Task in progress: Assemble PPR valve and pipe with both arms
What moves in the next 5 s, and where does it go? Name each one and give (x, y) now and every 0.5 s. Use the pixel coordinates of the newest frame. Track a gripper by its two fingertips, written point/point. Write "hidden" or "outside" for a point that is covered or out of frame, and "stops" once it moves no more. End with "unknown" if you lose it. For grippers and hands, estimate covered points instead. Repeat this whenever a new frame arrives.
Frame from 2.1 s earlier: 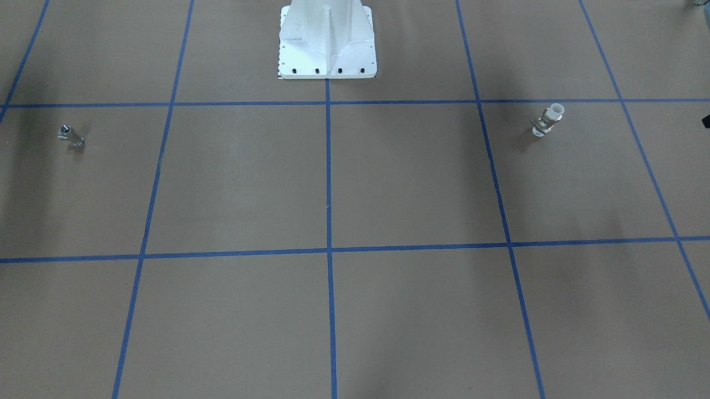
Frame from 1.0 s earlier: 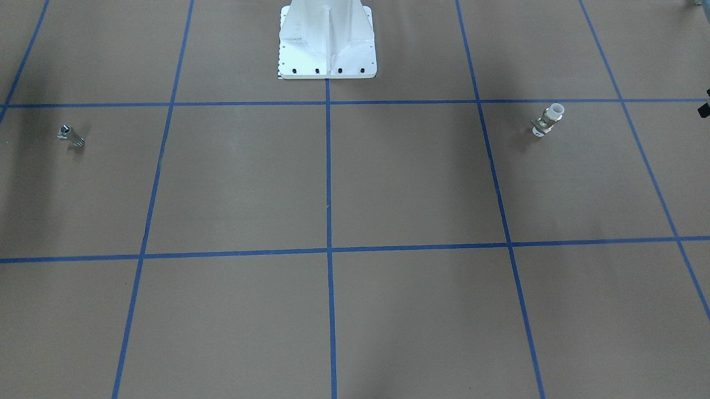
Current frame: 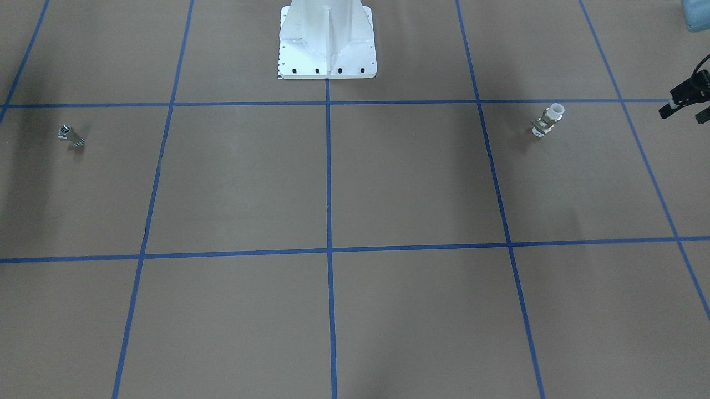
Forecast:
white PPR valve: (547, 120) (547, 120) (547, 120) (547, 120) (547, 120) (547, 120) (545, 119) (534, 119) (472, 125) (410, 133) hidden
robot's left gripper: (695, 121)/(661, 116) (624, 133)/(589, 132) (581, 127)/(546, 125) (583, 114)/(548, 114) (576, 111)/(542, 111) (569, 112)/(541, 112) (559, 113)/(546, 113) (548, 110)/(535, 110) (488, 113)/(474, 112) (409, 131)/(393, 131) (350, 176)/(333, 177)

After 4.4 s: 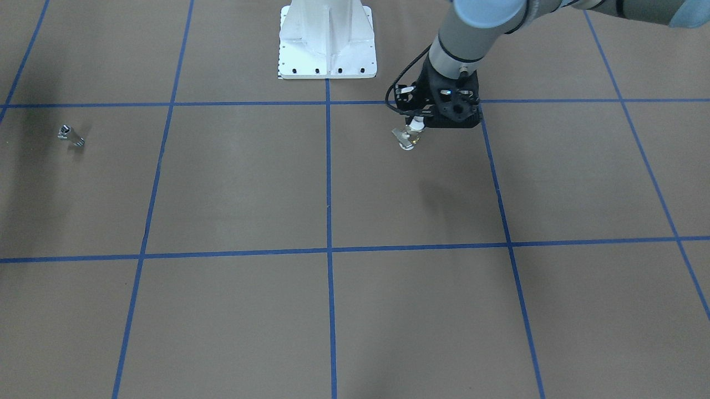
robot's left gripper: (425, 122)/(409, 122) (355, 167)/(338, 168) (339, 195)/(322, 196) stops

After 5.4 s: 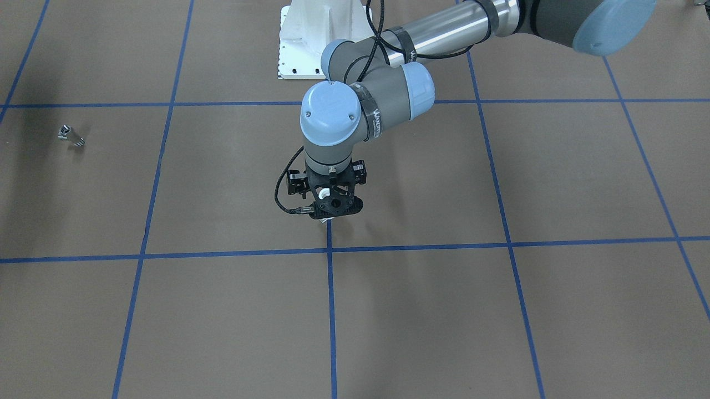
small metal pipe fitting: (71, 136) (71, 136) (71, 136) (71, 136) (71, 136) (71, 136) (71, 136) (71, 136) (76, 140) (92, 152) (108, 163)
robot's left gripper: (345, 189)/(308, 194) (390, 157)/(348, 160) (479, 138)/(439, 135) (532, 127)/(491, 124) (534, 127)/(493, 125) (532, 127)/(492, 126) (532, 126)/(491, 126) (532, 126)/(491, 125) (532, 125)/(491, 125) (531, 123)/(490, 123) (534, 119)/(493, 118)
robot's right gripper: outside outside (60, 157)/(21, 161) (83, 138)/(45, 137) (84, 131)/(47, 127) (81, 132)/(46, 128) (82, 134)/(49, 130) (81, 133)/(55, 130) (77, 133)/(62, 131) (79, 133)/(67, 131) (100, 152)/(88, 151)

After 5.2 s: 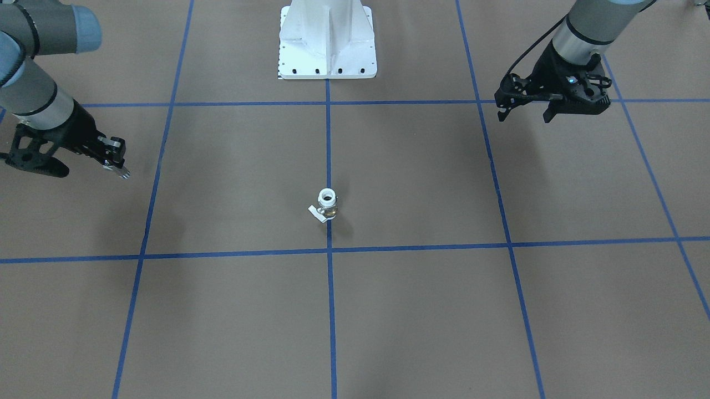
small metal pipe fitting: (115, 168) (194, 176) (246, 182) (295, 188) (323, 191) stops
robot's left gripper: (545, 121)/(503, 119) (597, 134)/(553, 127) (630, 139)/(586, 134) (635, 136)/(592, 131) stops
robot's right gripper: (124, 164)/(112, 162) (198, 172)/(185, 168) (280, 179)/(267, 175) (324, 190)/(310, 185) (331, 189)/(318, 184) stops

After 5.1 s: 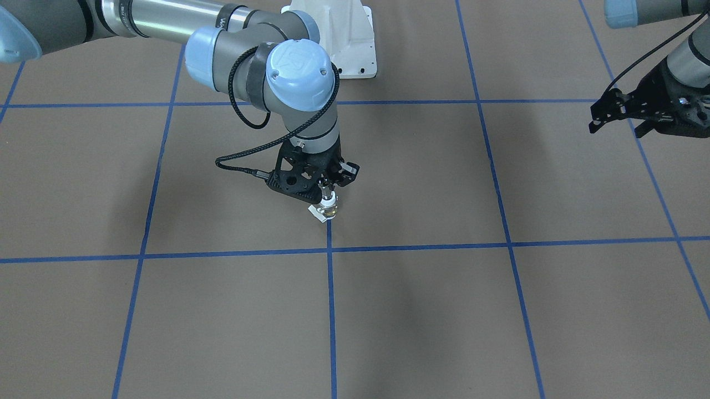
robot's left gripper: (635, 134)/(592, 130) (635, 134)/(592, 130) (634, 134)/(592, 129) (635, 133)/(592, 128) (635, 132)/(592, 127) (635, 132)/(592, 127) (635, 132)/(592, 127) (635, 132)/(592, 127) (635, 132)/(592, 127) (635, 132)/(592, 127) (658, 132)/(614, 128)
robot's right gripper: (332, 187)/(319, 183) (331, 189)/(319, 185) (332, 189)/(319, 185) (332, 189)/(319, 185) (332, 189)/(319, 185) (331, 190)/(319, 185) (332, 189)/(319, 185) (333, 191)/(317, 185) (345, 193)/(305, 179) (334, 186)/(293, 173) (229, 165)/(187, 158)

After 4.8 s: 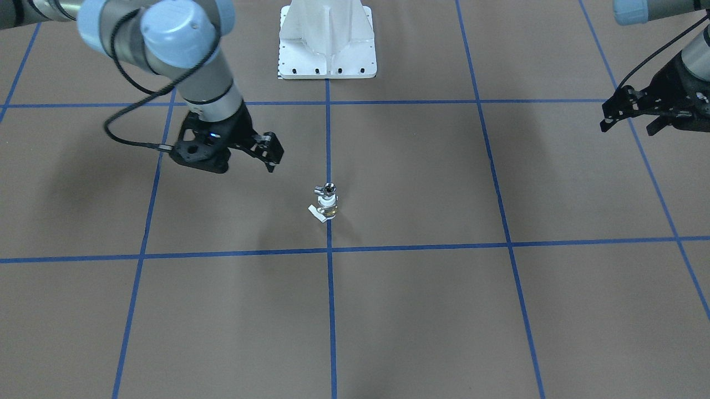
robot's left gripper: (647, 132)/(604, 128) (683, 129)/(638, 124) outside/(679, 119) outside/(690, 123) outside/(708, 122) outside outside stops
robot's right gripper: (272, 170)/(231, 161) (153, 169)/(107, 163) (24, 158)/outside outside outside outside outside outside stops

